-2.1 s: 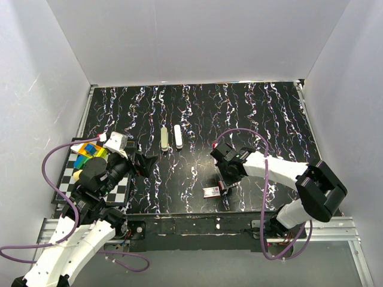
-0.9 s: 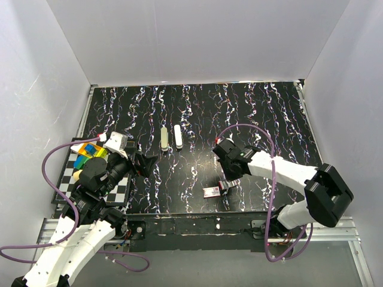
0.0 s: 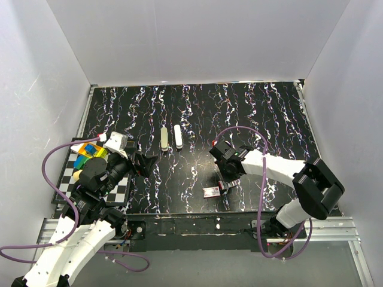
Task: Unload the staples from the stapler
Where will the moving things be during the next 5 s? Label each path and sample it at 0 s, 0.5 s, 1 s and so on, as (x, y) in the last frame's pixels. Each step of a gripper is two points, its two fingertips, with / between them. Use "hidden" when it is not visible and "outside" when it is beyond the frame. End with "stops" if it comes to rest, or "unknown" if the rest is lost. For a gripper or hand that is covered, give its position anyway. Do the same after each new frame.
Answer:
robot's left gripper: (136, 147)/(157, 155) (136, 147)/(157, 155) (136, 147)/(157, 155) (136, 147)/(157, 155) (136, 147)/(157, 155) (136, 147)/(157, 155) (136, 147)/(157, 155) (137, 147)/(157, 155) (137, 147)/(157, 155) (142, 149)/(162, 157) (155, 155)/(171, 161)
robot's right gripper: (229, 180)/(230, 180) (228, 180)/(230, 180) (228, 180)/(229, 179) (227, 180)/(228, 179) (227, 179)/(227, 179) (228, 179)/(228, 179) (228, 177)/(228, 177) (227, 174)/(227, 174) (228, 172)/(229, 172) (234, 174)/(238, 174) (235, 177)/(239, 176)

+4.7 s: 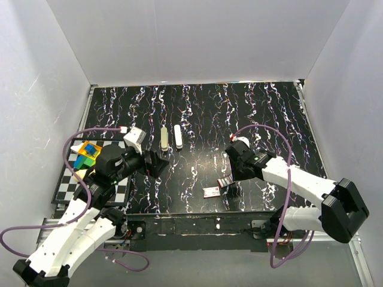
robot's right gripper: (236, 177)/(242, 176) (234, 177)/(238, 177) (231, 178)/(236, 177) stops

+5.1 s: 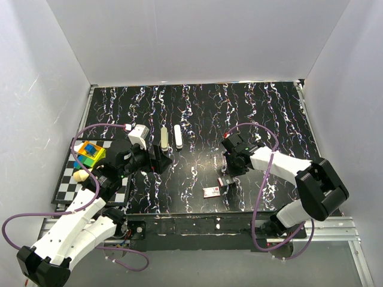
small inner tray of staples: (226, 181) (226, 181) (226, 181) (228, 184) (230, 187) (230, 191) (229, 191) (229, 191) (227, 190) (225, 189) (223, 188)
robot's left gripper: (154, 156)/(171, 160) (154, 156)/(171, 160) (154, 156)/(172, 160) (155, 158)/(172, 161) (160, 165)/(176, 168) (169, 175)/(181, 176) (179, 185)/(180, 185) (185, 193)/(185, 193) (189, 192)/(190, 192) (193, 194)/(193, 194) (195, 194)/(196, 194)
robot's right gripper: (232, 175)/(234, 175) (232, 175)/(233, 175) (232, 176)/(232, 176) (234, 178)/(234, 178) (238, 185)/(238, 185) (237, 187)/(237, 187) (235, 186)/(235, 186) (235, 186)/(235, 186) (233, 185)/(233, 185) (231, 184)/(231, 184) (229, 184)/(229, 184)

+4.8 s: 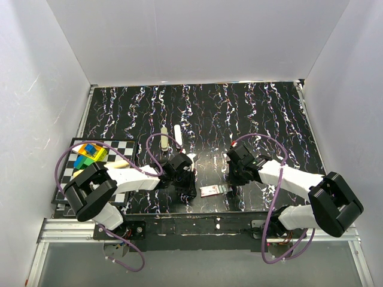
small inner tray of staples: (224, 188) (221, 188) (218, 187) (214, 187) (210, 188) (209, 188) stops
robot's right gripper: (230, 184)/(230, 184) (227, 183)/(227, 183) (224, 183)/(224, 183) (221, 183)/(221, 183) (216, 183)/(216, 183) (214, 183)/(214, 183) (215, 185)/(218, 185) (218, 184)/(222, 184) (221, 185)/(221, 185) (218, 186)/(218, 186) (215, 186)/(215, 186)

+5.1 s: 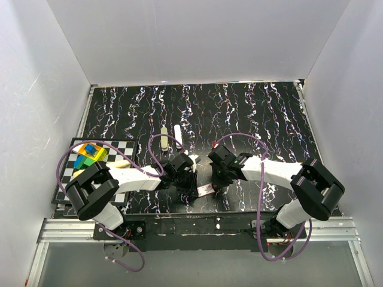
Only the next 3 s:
robot's left gripper: (197, 195)/(198, 195) (197, 195)/(197, 195) (194, 185)/(198, 186) (184, 169)/(196, 173) (167, 153)/(188, 160) (154, 149)/(177, 155) (144, 147)/(168, 152)
robot's right gripper: (214, 187)/(214, 187) (214, 187)/(214, 187) (222, 179)/(225, 179) (229, 171)/(239, 169) (232, 163)/(252, 160) (237, 157)/(258, 153) (241, 154)/(263, 151)

